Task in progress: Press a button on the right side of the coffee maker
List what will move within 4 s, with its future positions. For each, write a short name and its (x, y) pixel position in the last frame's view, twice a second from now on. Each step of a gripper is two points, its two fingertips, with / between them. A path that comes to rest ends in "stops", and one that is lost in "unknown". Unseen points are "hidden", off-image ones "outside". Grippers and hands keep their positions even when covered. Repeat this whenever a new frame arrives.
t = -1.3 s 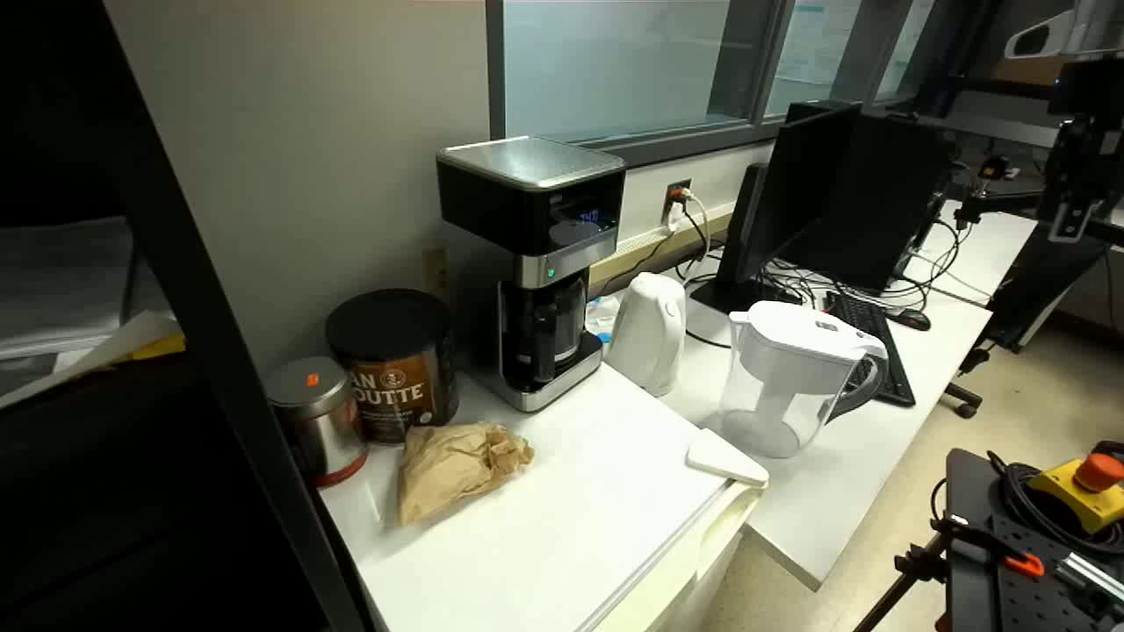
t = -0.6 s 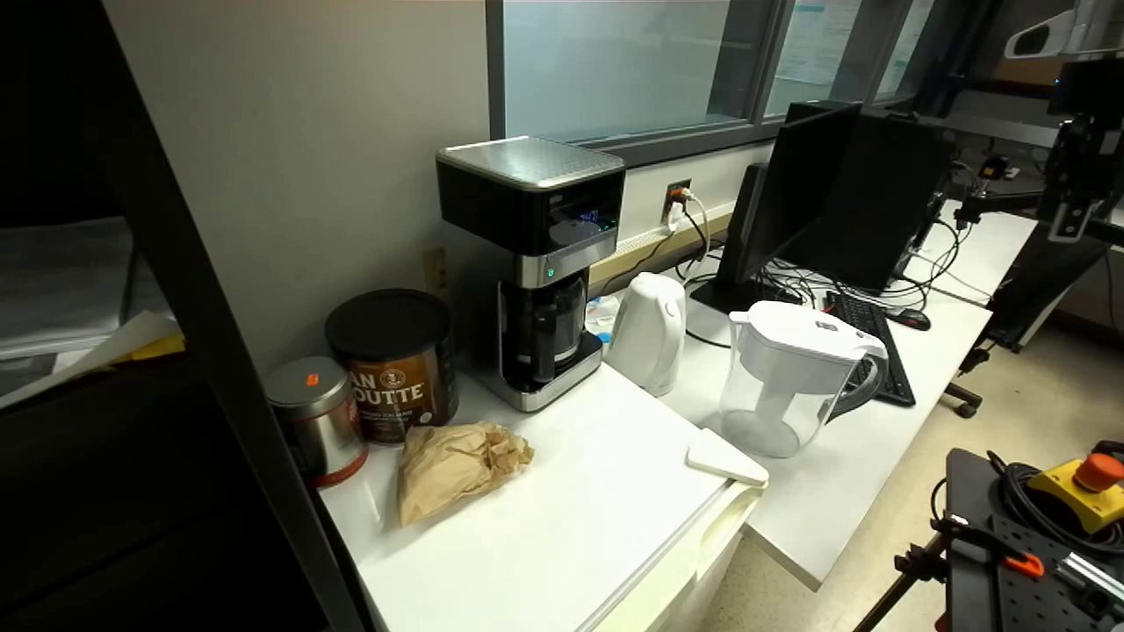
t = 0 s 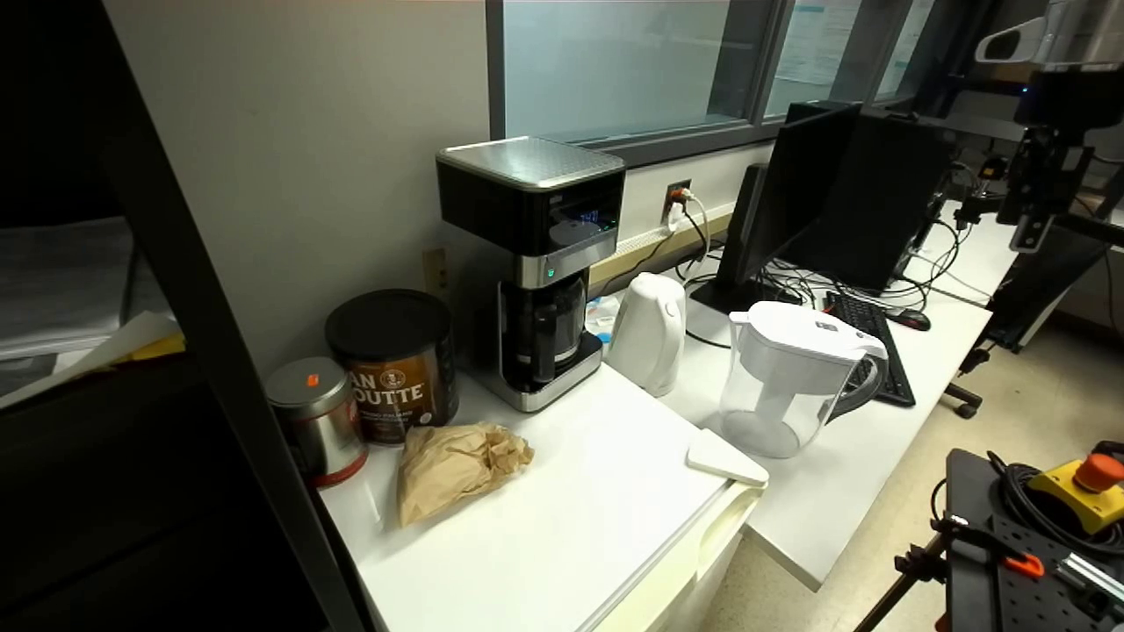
gripper: (1009, 225)/(1020, 250) (902, 224)/(902, 263) (803, 253)/(799, 271) (733, 255)/(733, 256) (676, 242)/(676, 243) (632, 237)/(632, 238) (611, 238)/(611, 239) (610, 246)/(609, 247) (632, 256)/(631, 257)

